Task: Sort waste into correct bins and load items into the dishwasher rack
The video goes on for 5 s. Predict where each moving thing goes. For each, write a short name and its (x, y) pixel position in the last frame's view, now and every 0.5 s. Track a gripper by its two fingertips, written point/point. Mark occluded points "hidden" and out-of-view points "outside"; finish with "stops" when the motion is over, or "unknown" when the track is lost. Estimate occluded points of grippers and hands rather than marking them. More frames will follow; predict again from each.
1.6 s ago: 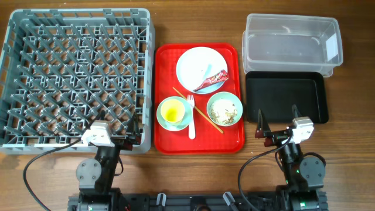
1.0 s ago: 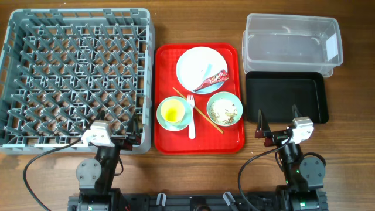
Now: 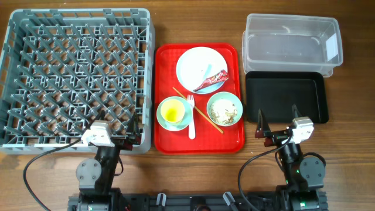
crumpled white tissue: (198, 69) (198, 69) (198, 69) (198, 69) (198, 69) (198, 69) hidden hidden (242, 45) (216, 73) (221, 74)
robot's left gripper: (104, 111)/(134, 113) (104, 111)/(134, 113) (102, 113)/(132, 113) (97, 105)/(128, 100) stops
robot's right gripper: (261, 109)/(292, 105) (261, 109)/(292, 105) (260, 110)/(290, 107) (253, 88)/(282, 86) (242, 66)/(269, 64) (194, 51)/(220, 50) (196, 73)/(204, 75) (248, 33)/(252, 35) (244, 36)/(268, 48) (214, 49)/(239, 54) (208, 80)/(218, 81)

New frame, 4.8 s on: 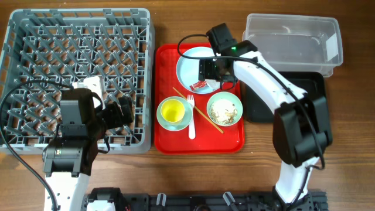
crumpled white tissue: (212, 81) (235, 64) (259, 47) (268, 41) (268, 43) stops
red wrapper: (209, 81) (209, 80) (210, 79) (210, 79) (209, 80) (209, 81) (207, 80) (205, 81) (265, 48) (276, 57) (276, 57)
robot's right gripper: (202, 74)/(223, 76) (216, 71)/(223, 72) (273, 24)/(297, 41) (214, 57)/(240, 65) (187, 78)/(210, 88) (188, 76)/(208, 88) (190, 76)/(210, 89) (204, 79)/(204, 79) (269, 37)/(270, 38) (262, 60)/(284, 70) (209, 102)/(227, 101)

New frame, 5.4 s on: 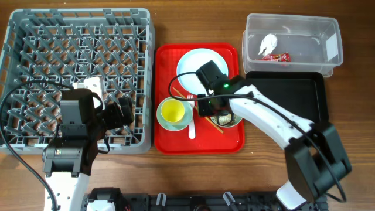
pale green bowl: (226, 110) (226, 113) (226, 115) (231, 103) (254, 93) (270, 85) (279, 80) (288, 75) (286, 77) (278, 84) (265, 72)
rice and food scraps: (225, 113) (225, 115) (226, 117) (231, 105) (258, 96) (272, 96) (279, 101) (282, 104) stops
robot's right gripper: (201, 110)/(212, 110) (206, 112)/(210, 113) (210, 114)/(210, 114) (217, 95)/(217, 95) (254, 76)/(254, 76) (266, 76)/(266, 76) (288, 70)/(288, 70) (300, 63)/(300, 63) (303, 60)/(302, 60) (282, 76)/(282, 76) (256, 64)/(256, 64)

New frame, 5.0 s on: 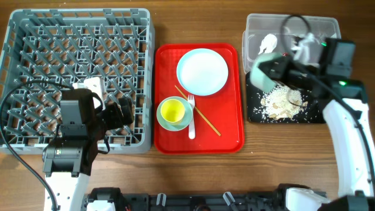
pale green bowl: (265, 72) (220, 67) (209, 73) (202, 77) stops
yellow cup: (173, 111) (173, 111) (173, 111) (173, 111) (176, 104) (188, 80) (197, 63) (192, 66) (188, 69) (165, 76) (129, 86)
robot's left gripper: (99, 107)/(129, 102) (99, 107)/(129, 102) (100, 108)/(130, 102) (100, 108)/(130, 102) (100, 108)/(130, 102) (119, 92)/(145, 90) (163, 62)/(170, 78) (180, 63)/(182, 88) (186, 66)/(187, 85) (185, 67)/(187, 78) (146, 81)/(154, 79)
robot's right gripper: (256, 64)/(256, 64) (206, 67)/(206, 67) (185, 87)/(195, 85) (182, 96)/(196, 93) (182, 112)/(183, 111) (218, 63)/(218, 63) (199, 68)/(199, 68) (192, 73)/(192, 73) (192, 73)/(192, 73) (192, 73)/(192, 73) (221, 66)/(227, 68)

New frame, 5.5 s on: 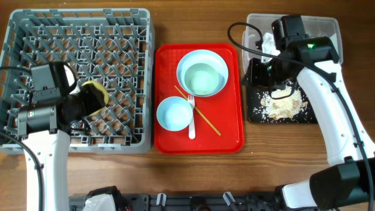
yellow cup: (94, 96) (93, 105) stops
light blue bowl: (175, 114) (175, 114) (175, 114) (175, 114) (175, 114) (175, 114) (141, 74) (122, 59) (120, 61) (124, 58) (121, 58)
robot's left gripper: (85, 105)/(100, 97) (84, 109)/(99, 101) (77, 106)/(105, 93) (126, 83)/(158, 82) (180, 111)/(201, 118) (190, 122)/(190, 122) (168, 72)/(168, 72) (125, 53)/(125, 53) (119, 55)/(119, 55) (127, 53)/(127, 53) (122, 55)/(122, 55)
robot's right gripper: (244, 82)/(252, 84) (247, 81)/(256, 83) (251, 82)/(257, 83) (255, 75)/(287, 82) (273, 75)/(303, 92) stops

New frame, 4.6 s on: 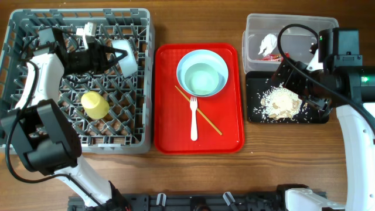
pale green bowl: (202, 77) (202, 77) (202, 77) (202, 77) (202, 77) (200, 78) (175, 61) (135, 33) (124, 32) (112, 40) (110, 42)
light blue bowl: (125, 58) (120, 58) (111, 72) stops
robot's left gripper: (127, 54)/(127, 54) (122, 55)/(122, 55) (101, 85)/(110, 75) (101, 66)/(121, 58) (196, 61)/(223, 72) (204, 86)/(209, 88) (204, 81)/(204, 81) (143, 28)/(143, 28) (126, 27)/(126, 27) (87, 43)/(83, 32) (73, 42)/(80, 24)
robot's right gripper: (274, 76)/(304, 93) (274, 77)/(304, 93) (274, 77)/(304, 94) (276, 77)/(306, 94) (286, 84)/(318, 103) stops

